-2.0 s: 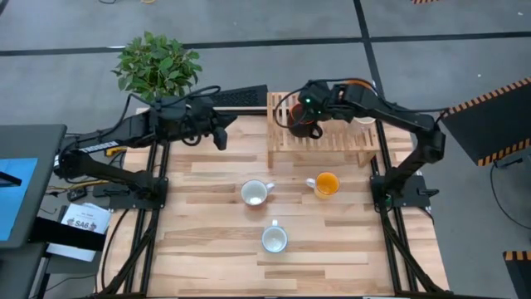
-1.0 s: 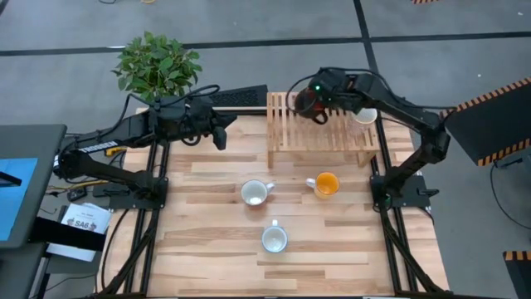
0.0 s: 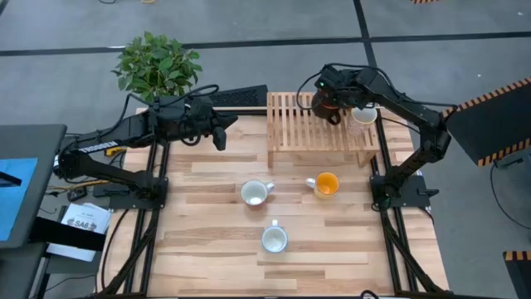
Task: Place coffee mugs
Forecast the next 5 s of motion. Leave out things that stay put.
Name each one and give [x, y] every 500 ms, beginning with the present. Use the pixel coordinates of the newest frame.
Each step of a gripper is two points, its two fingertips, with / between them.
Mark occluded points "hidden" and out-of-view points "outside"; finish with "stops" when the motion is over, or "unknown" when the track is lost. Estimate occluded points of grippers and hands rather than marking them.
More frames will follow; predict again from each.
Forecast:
robot's left gripper: [238, 116]/[238, 116] [238, 116]/[238, 116] [239, 118]/[239, 118] [239, 118]/[239, 118] [239, 118]/[239, 118] [239, 120]/[239, 120] [242, 146]/[242, 146] [242, 170]/[242, 170] [244, 178]/[247, 186] [246, 176]/[252, 184] [245, 185]/[251, 192]
robot's right gripper: [341, 99]/[343, 99] [339, 98]/[342, 98] [339, 97]/[343, 97] [334, 94]/[344, 95] [336, 91]/[345, 92] [320, 93]/[329, 90] [318, 161]/[324, 155] [321, 171]/[327, 165] [321, 170]/[328, 163] [322, 164]/[329, 158] [322, 164]/[328, 158]

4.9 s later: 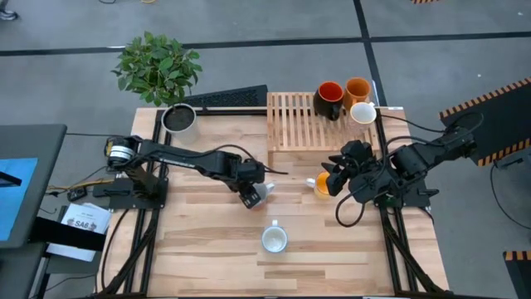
rust-red mug with white interior: [256, 194] [256, 192] [265, 171] [276, 138] [281, 115] [279, 109] [282, 111] stops
robot's left gripper: [245, 185]/[251, 192] [246, 188]/[246, 188] [259, 150]/[259, 151] [269, 112]/[269, 112] [270, 102]/[270, 102] [267, 99]/[267, 99] [274, 99]/[276, 101] [277, 94]/[280, 97] [268, 71]/[274, 77] [261, 117]/[261, 117] [274, 137]/[274, 137]
robot's right gripper: [322, 164]/[328, 158] [321, 164]/[328, 158] [321, 164]/[327, 158] [319, 164]/[326, 158] [317, 163]/[323, 157] [315, 163]/[321, 157] [314, 163]/[321, 157] [314, 161]/[321, 156] [311, 152]/[317, 148] [303, 156]/[310, 150] [306, 145]/[313, 140]

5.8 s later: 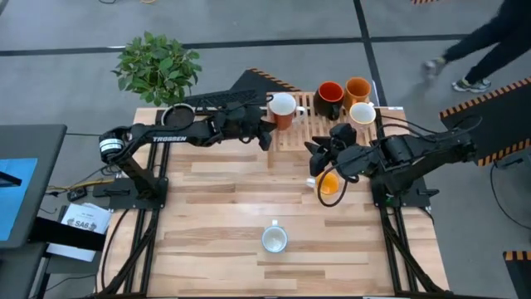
yellow mug with white handle: [325, 185] [325, 185] [325, 185] [325, 185] [325, 185] [325, 186] [326, 189] [325, 140] [320, 126] stops
robot's left gripper: [277, 124]/[277, 124] [273, 112]/[273, 112] [260, 113]/[260, 113] [237, 133]/[237, 133] [233, 137]/[233, 137] [233, 137]/[233, 137] stops
robot's right gripper: [305, 143]/[312, 138] [304, 142]/[311, 137] [302, 162]/[308, 156] [338, 191]/[346, 186] [338, 185]/[346, 184] [335, 186]/[344, 185] [338, 187]/[339, 187] [338, 145]/[339, 145] [334, 128]/[335, 128] [335, 123]/[336, 123] [334, 123]/[337, 123]

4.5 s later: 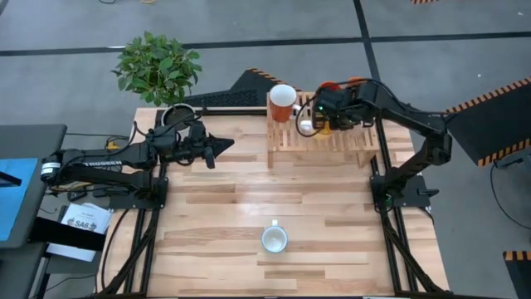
light blue mug: [275, 238] [275, 238] [275, 238] [275, 238] [275, 238] [275, 238] [275, 238] [272, 238] [269, 237] [271, 205] [275, 166]
robot's left gripper: [235, 141]/[235, 141] [235, 141]/[235, 141] [235, 141]/[235, 141] [235, 141]/[235, 141] [235, 142]/[235, 142] [237, 195]/[237, 196] [260, 229]/[261, 237] [266, 223]/[272, 233] [263, 227]/[269, 235] [260, 191]/[260, 191] [268, 134]/[268, 135]
robot's right gripper: [335, 123]/[336, 123] [334, 123]/[337, 123] [334, 121]/[339, 121] [330, 121]/[343, 120] [327, 113]/[340, 110] [334, 152]/[345, 146] [340, 151]/[351, 144] [341, 150]/[352, 142] [341, 149]/[352, 141] [340, 148]/[351, 141] [332, 146]/[342, 140]

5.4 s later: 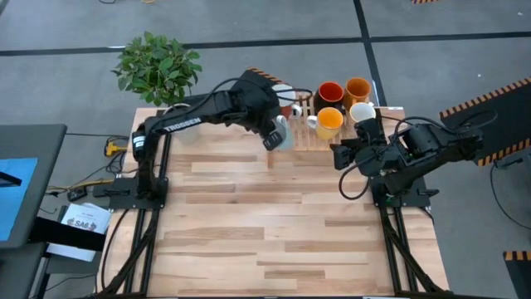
robot's left gripper: [274, 127]/[274, 127] [269, 129]/[269, 129] [274, 124]/[278, 127] [276, 119]/[283, 124] [279, 112]/[284, 118] [260, 152]/[260, 153] [224, 173]/[224, 173] [211, 176]/[211, 176] [206, 175]/[206, 175] [208, 177]/[208, 177] [211, 182]/[211, 182]
robot's right gripper: [330, 145]/[341, 141] [330, 144]/[341, 140] [331, 144]/[341, 140] [331, 144]/[341, 139] [331, 144]/[341, 139] [330, 147]/[341, 141] [330, 155]/[340, 149] [330, 159]/[340, 153] [335, 171]/[344, 163] [340, 180]/[341, 179] [334, 165]/[334, 165]

